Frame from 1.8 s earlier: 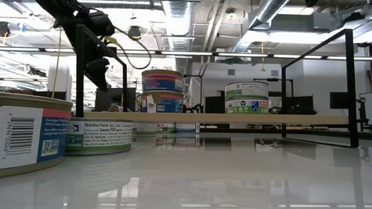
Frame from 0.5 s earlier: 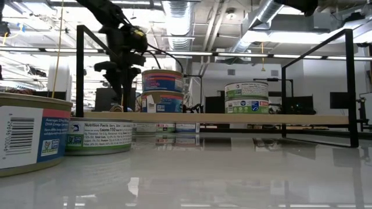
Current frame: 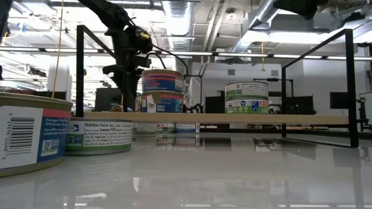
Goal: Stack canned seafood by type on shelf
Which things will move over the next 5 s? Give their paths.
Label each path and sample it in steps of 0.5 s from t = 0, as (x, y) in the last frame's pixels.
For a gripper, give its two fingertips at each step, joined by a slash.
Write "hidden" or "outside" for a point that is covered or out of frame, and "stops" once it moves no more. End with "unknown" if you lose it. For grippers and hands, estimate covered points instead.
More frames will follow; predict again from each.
blue and pink salmon can: (117, 118) (117, 118) (117, 118) hidden hidden (168, 44) (169, 44) (169, 44) (170, 44) (169, 48) (164, 52)
robot's left gripper: (133, 97)/(127, 98) (134, 99)/(120, 99) (133, 108)/(120, 109) (124, 122)/(110, 121) (123, 109)/(115, 110) (163, 59)/(162, 56) (157, 41)/(153, 27) (165, 56)/(163, 42) (166, 52)/(165, 38) (161, 59)/(161, 44) (157, 61)/(157, 47)
robot's right gripper: outside/(273, 4) outside/(273, 5) outside/(273, 5) outside/(273, 4) outside/(273, 4) outside/(273, 5) outside outside stops

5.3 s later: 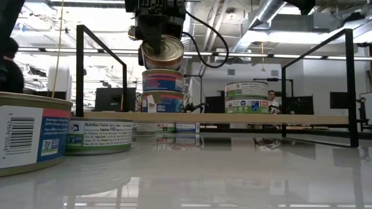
blue and pink salmon can: (162, 53) (163, 55) (164, 59) stops
blue and pink salmon can: (7, 134) (7, 134) (7, 134) (7, 134) (7, 134) (7, 134) (7, 134) (7, 134) (7, 134) (4, 133) (7, 125)
robot's left gripper: (156, 65)/(158, 49) (154, 64)/(157, 45) (153, 69)/(158, 51) (149, 70)/(153, 50) (170, 52)/(168, 42) (166, 9)/outside (93, 16)/outside outside outside/(3, 84) (3, 110)/(8, 107) outside

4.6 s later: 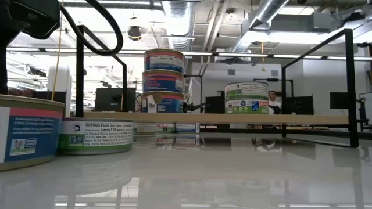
blue and pink salmon can: (3, 132) (8, 123) (12, 114) (14, 109) (14, 109) (14, 109) (14, 109) (13, 109) (12, 98) (43, 50) (119, 26)
robot's left gripper: (4, 109)/(5, 109) outside (8, 33)/(8, 32) outside (139, 11)/(126, 1) (70, 43)/outside (61, 45)/outside (55, 87)/outside (31, 112)/outside (80, 45)/(44, 33) (157, 12)/outside
robot's right gripper: outside outside outside outside outside outside/(272, 3) outside outside outside outside outside

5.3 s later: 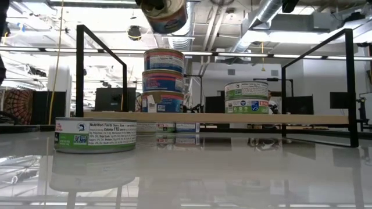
blue and pink salmon can: (164, 61) (164, 61) (164, 61) (163, 62) (163, 62) (162, 62) (160, 62) (159, 63) (156, 63) (154, 64) (155, 66)
blue and pink salmon can: (164, 11) (162, 31) (163, 34) (160, 38) (164, 42) (164, 43) (161, 42) (159, 42) (157, 44) (155, 45) (154, 47)
blue and pink salmon can: (163, 81) (163, 81) (163, 81) (163, 81) (163, 81) (161, 81) (160, 82) (158, 82) (155, 83) stops
salmon can with torn label: (162, 102) (162, 102) (162, 102) (162, 102) (162, 102) (161, 102) (160, 102) (158, 103) (155, 103) stops
robot's left gripper: (167, 23)/(162, 8) (164, 43)/(161, 28) (162, 46)/(159, 29) (160, 55)/(159, 35) (161, 57)/(160, 31) (156, 59)/(157, 33) (147, 59)/(147, 34) (147, 60)/(147, 36) (148, 63)/(149, 39) (148, 60)/(149, 36) (152, 63)/(151, 49)

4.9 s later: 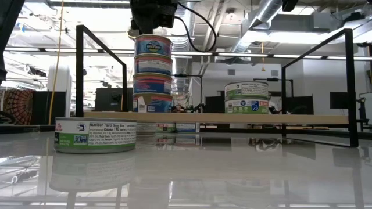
blue and pink salmon can: (153, 65) (162, 69) (154, 62) (152, 59) stops
blue and pink salmon can: (153, 46) (161, 49) (154, 41) (152, 38) stops
blue and pink salmon can: (152, 84) (161, 87) (153, 82) stops
salmon can with torn label: (152, 103) (161, 105) (153, 102) stops
robot's left gripper: (149, 60)/(149, 41) (157, 62)/(156, 47) (153, 56)/(147, 38) (152, 55)/(145, 36) (161, 38)/(154, 19) (168, 44)/(169, 29) (173, 53)/(172, 41) outside (156, 5)/outside (148, 15)/outside outside
robot's right gripper: outside outside outside outside outside outside outside outside outside outside/(367, 19) outside

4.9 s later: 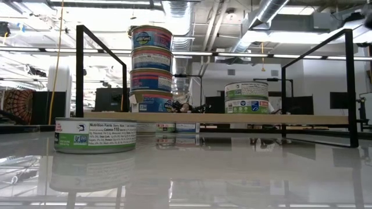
green and white tuna can: hidden hidden hidden (353, 145) (349, 145) (362, 146) (317, 144) (278, 142) (273, 142) (306, 120) (337, 114)
robot's right gripper: outside outside outside outside outside/(369, 129) outside outside (287, 100)/(284, 99) (301, 100)/(295, 100) (319, 136)/(317, 131) (359, 143)/(352, 136)

